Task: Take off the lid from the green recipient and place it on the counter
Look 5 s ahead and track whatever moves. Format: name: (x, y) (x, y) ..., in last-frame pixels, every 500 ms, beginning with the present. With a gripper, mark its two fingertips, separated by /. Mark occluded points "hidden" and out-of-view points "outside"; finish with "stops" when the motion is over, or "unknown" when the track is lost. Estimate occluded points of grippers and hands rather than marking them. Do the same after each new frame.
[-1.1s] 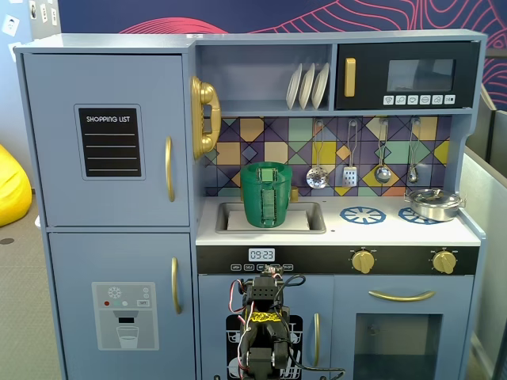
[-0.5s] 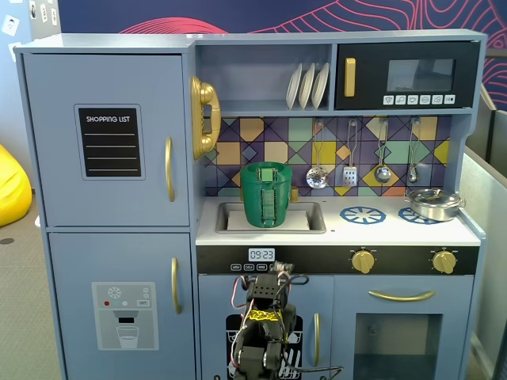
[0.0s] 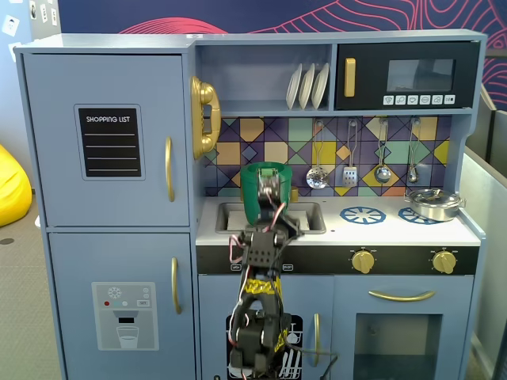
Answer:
green lid: (266, 170) (266, 170) (266, 170) (266, 170) (265, 169) (297, 167) (338, 164) (357, 190) (371, 218) (368, 222) (368, 222)
robot gripper: (268, 211)/(277, 211) (262, 182)/(282, 182) (260, 174)/(280, 174) (259, 172)/(277, 172) (258, 172)/(274, 172) (287, 170)/(302, 171) (323, 168)/(338, 170) (340, 192)/(355, 195) (353, 218)/(368, 221) (351, 222)/(368, 225) (301, 223)/(315, 226)

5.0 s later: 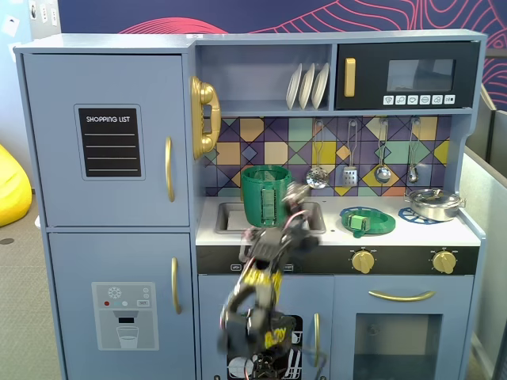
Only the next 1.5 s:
robot gripper: (301, 223)/(315, 226) (277, 272)/(284, 273) (270, 298)/(275, 298) (270, 298)/(275, 298)

